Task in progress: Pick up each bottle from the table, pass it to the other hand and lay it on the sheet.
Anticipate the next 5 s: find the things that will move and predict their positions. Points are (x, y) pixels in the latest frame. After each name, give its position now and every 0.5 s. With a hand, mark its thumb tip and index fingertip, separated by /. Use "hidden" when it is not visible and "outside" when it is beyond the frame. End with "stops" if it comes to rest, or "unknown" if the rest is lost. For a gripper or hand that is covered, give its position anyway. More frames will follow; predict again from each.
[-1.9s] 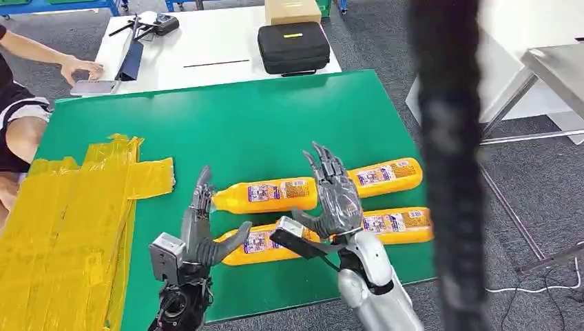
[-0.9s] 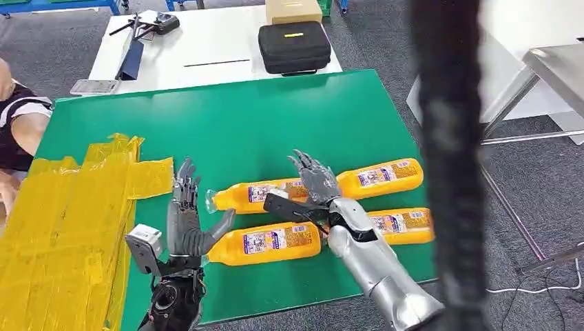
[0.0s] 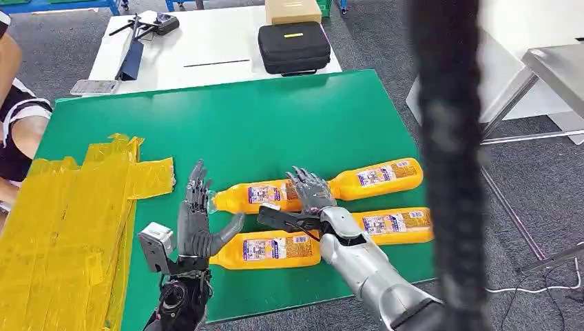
orange detergent bottle: (265, 196) (265, 196) (265, 196) (260, 169) (266, 147) (264, 147) (254, 152) (231, 163) (222, 169) (209, 176) (205, 176)
left robot hand: (242, 214)/(201, 161) (247, 212)/(207, 159) (252, 210)/(213, 158) (254, 210)/(216, 157) (249, 204)/(213, 144) (232, 188)/(198, 130) (228, 183)/(194, 126) (238, 187)/(210, 128) (241, 187)/(217, 128) (233, 180)/(224, 139) (229, 174)/(215, 146)
right robot hand: (286, 211)/(287, 173) (286, 211)/(282, 175) (286, 210)/(277, 178) (283, 196)/(282, 156) (284, 185)/(295, 138) (279, 183)/(294, 138) (270, 187)/(285, 143) (254, 198)/(264, 151) (245, 205)/(253, 155) (229, 212)/(237, 163) (230, 216)/(235, 165)
human hand on the right: outside outside outside outside outside (93, 76)/(102, 77) (85, 82)/(101, 77) (73, 87)/(98, 78) (73, 85)/(99, 79) (78, 84)/(102, 80) (80, 82)/(98, 83)

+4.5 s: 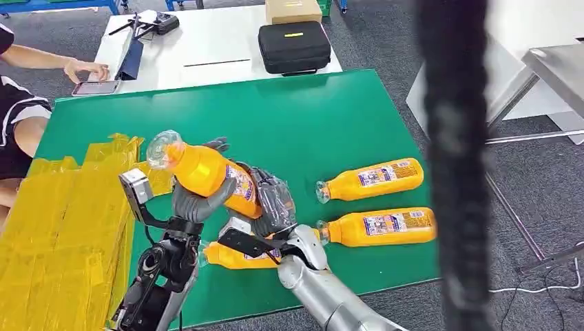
orange detergent bottle: (209, 176) (205, 176) (187, 170) (114, 169) (109, 184) (113, 195) (130, 183) (142, 147) (148, 120) (153, 102) (153, 106)
orange detergent bottle: (262, 249) (262, 249) (262, 249) (262, 249) (262, 249) (262, 249) (262, 249) (262, 249) (262, 245) (263, 237) (262, 228)
left robot hand: (233, 180)/(224, 139) (229, 174)/(215, 146) (207, 165)/(192, 142) (140, 191)/(122, 139) (135, 198)/(127, 153) (141, 204)/(133, 165) (148, 199)/(130, 152) (158, 205)/(137, 156) (168, 191)/(119, 144) (171, 188)/(110, 136) (174, 192)/(111, 137)
right robot hand: (229, 212)/(237, 163) (230, 216)/(235, 165) (224, 221)/(245, 158) (263, 220)/(292, 157) (270, 228)/(294, 164) (270, 243)/(278, 176) (262, 249)/(266, 188) (258, 276)/(259, 222) (263, 279)/(262, 224) (268, 265)/(267, 217) (270, 253)/(273, 209)
human hand on the right: (78, 84)/(102, 80) (80, 82)/(98, 83) (81, 82)/(99, 80) (78, 83)/(102, 78) (76, 83)/(102, 78) (83, 82)/(94, 84) (81, 80)/(92, 80) (83, 81)/(98, 77) (90, 80)/(102, 78) (94, 80)/(105, 80) (114, 101)/(134, 89)

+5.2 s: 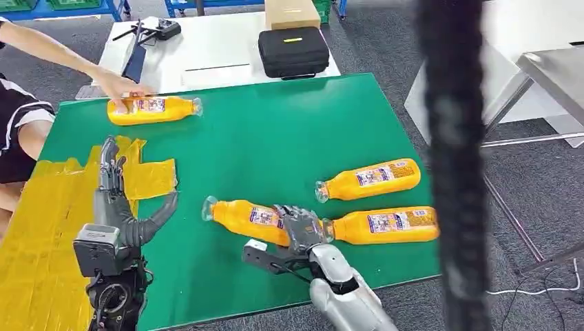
orange detergent bottle: (152, 110) (146, 82) (145, 75) stops
orange detergent bottle: (261, 225) (281, 180) (293, 167) (272, 173) (242, 182) (212, 191) (193, 186) (174, 181) (157, 178) (147, 182) (138, 186)
left robot hand: (175, 194)/(112, 137) (196, 198)/(143, 134) (217, 206)/(206, 141) (223, 205)/(220, 143) (226, 201)/(219, 143) (229, 197)/(219, 143) (203, 200)/(197, 146) (176, 202)/(175, 150) (156, 205)/(156, 154) (160, 207)/(150, 159) (164, 209)/(144, 165)
right robot hand: (270, 249)/(275, 207) (280, 216)/(299, 174) (291, 201)/(315, 159) (275, 207)/(294, 162) (252, 216)/(265, 169) (230, 226)/(235, 176) (247, 223)/(264, 169) (264, 219)/(293, 163) (281, 216)/(318, 157) (293, 210)/(330, 153) (306, 205)/(342, 149)
human hand on the right: (124, 112)/(149, 93) (141, 108)/(158, 90) (127, 90)/(141, 82) (110, 85)/(126, 80) (94, 83)/(114, 79) (78, 81)/(102, 78) (81, 81)/(104, 77) (85, 80)/(106, 77) (88, 80)/(107, 77) (85, 81)/(106, 77) (81, 82)/(105, 77)

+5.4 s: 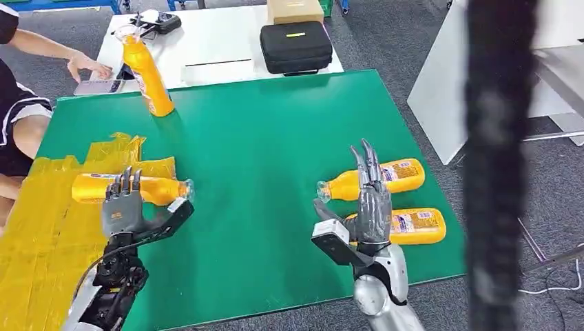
orange detergent bottle: (130, 189) (128, 196) (126, 204) (125, 212) (100, 112) (123, 95) (111, 95) (106, 95) stops
orange detergent bottle: (373, 179) (373, 179) (373, 179) (373, 179) (373, 179) (369, 177) (362, 175) (350, 164) (336, 147) (307, 153) (268, 175)
left robot hand: (168, 210)/(139, 169) (173, 210)/(143, 161) (179, 210)/(147, 153) (184, 208)/(151, 145) (188, 207)/(156, 144) (194, 208)/(164, 147) (195, 207)/(165, 147) (201, 207)/(173, 148) (211, 209)/(184, 149) (224, 211)/(201, 148) (239, 215)/(220, 145)
right robot hand: (316, 201)/(351, 146) (334, 196)/(362, 144) (352, 191)/(372, 141) (367, 188)/(380, 143) (373, 193)/(382, 155) (375, 192)/(376, 158) (373, 191)/(371, 160) (353, 182)/(362, 155) (322, 169)/(350, 145) (292, 179)/(322, 145) (262, 205)/(284, 153)
human hand on the right: (78, 82)/(104, 77) (81, 81)/(104, 76) (83, 79)/(104, 76) (89, 78)/(106, 76) (99, 78)/(107, 74) stops
human hand on the left: outside outside outside (108, 187)/(99, 203) (73, 117)/(108, 133) (105, 110)/(126, 125) (94, 105)/(97, 115) (83, 97)/(82, 103) (71, 88)/(75, 91) (66, 84)/(73, 87) (66, 85)/(74, 89)

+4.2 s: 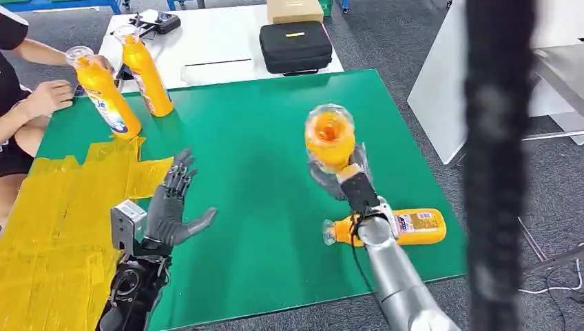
orange detergent bottle: (330, 140) (292, 162) (254, 181) (228, 189) (211, 190) (196, 194) (181, 192) (153, 186) (129, 186) (124, 206) (131, 200)
left robot hand: (214, 209)/(189, 149) (230, 213)/(208, 147) (237, 217)/(218, 145) (234, 217)/(216, 145) (231, 214)/(210, 144) (225, 212)/(206, 153) (211, 210)/(194, 167) (178, 206)/(158, 164) (153, 205)/(132, 165) (157, 218)/(149, 183) (155, 222)/(138, 178)
right robot hand: (310, 164)/(345, 141) (280, 189)/(307, 148) (256, 209)/(267, 157) (243, 214)/(238, 166) (232, 213)/(224, 170) (223, 219)/(214, 176) (232, 218)/(229, 172) (255, 208)/(266, 155) (281, 204)/(304, 145) (323, 216)/(344, 161) (336, 241)/(345, 187)
human hand on the left: (67, 84)/(72, 86) (66, 85)/(73, 88) (66, 86)/(74, 89) (67, 86)/(74, 90) (71, 85)/(79, 91) (77, 85)/(87, 91) (76, 86)/(87, 92) (76, 87)/(88, 92) (76, 88)/(87, 93) (70, 90)/(80, 93) (71, 92)/(80, 96)

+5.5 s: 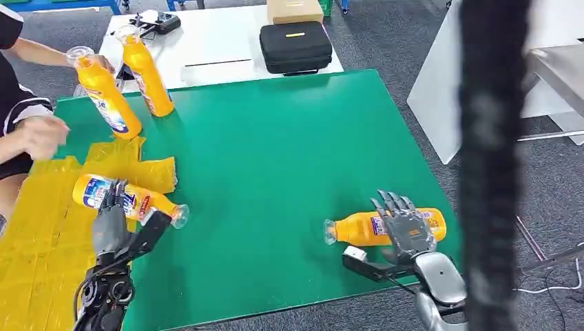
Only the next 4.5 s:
orange detergent bottle: (128, 199) (102, 162) (49, 111) (64, 102) (71, 96) stops
orange detergent bottle: (387, 227) (387, 227) (387, 227) (369, 211) (353, 182) (331, 149) (281, 159) (223, 183) (211, 192) (202, 191)
smartphone: (98, 88) (98, 88) (98, 88) (99, 90) (100, 91) hidden (17, 108) (5, 131) (7, 136) (9, 135)
left robot hand: (157, 212)/(124, 180) (164, 208)/(117, 167) (172, 203)/(123, 158) (187, 205)/(142, 153) (216, 210)/(180, 146) (254, 218)/(231, 143) (265, 221)/(242, 146) (255, 214)/(228, 141) (247, 215)/(226, 164) (239, 211)/(220, 170)
right robot hand: (376, 251)/(371, 198) (401, 258)/(401, 206) (401, 246)/(400, 200) (383, 236)/(387, 194) (358, 212)/(374, 176) (321, 185)/(354, 154) (275, 196)/(307, 162) (234, 224)/(248, 174) (230, 236)/(233, 179) (225, 235)/(230, 177)
human hand on the right: (99, 77)/(113, 73) (99, 77)/(113, 73) (98, 78)/(112, 74) (85, 85)/(100, 83) (69, 90)/(84, 89) (42, 89)/(53, 88) (16, 108)/(26, 105) (5, 128)/(16, 139) stops
human hand on the left: (62, 122)/(68, 131) (70, 144)/(92, 176) (46, 125)/(88, 135) (63, 120)/(82, 133) (57, 109)/(65, 120) (31, 101)/(34, 106) (30, 107)/(22, 112) outside (22, 133)/(11, 146) (25, 131)/(12, 148)

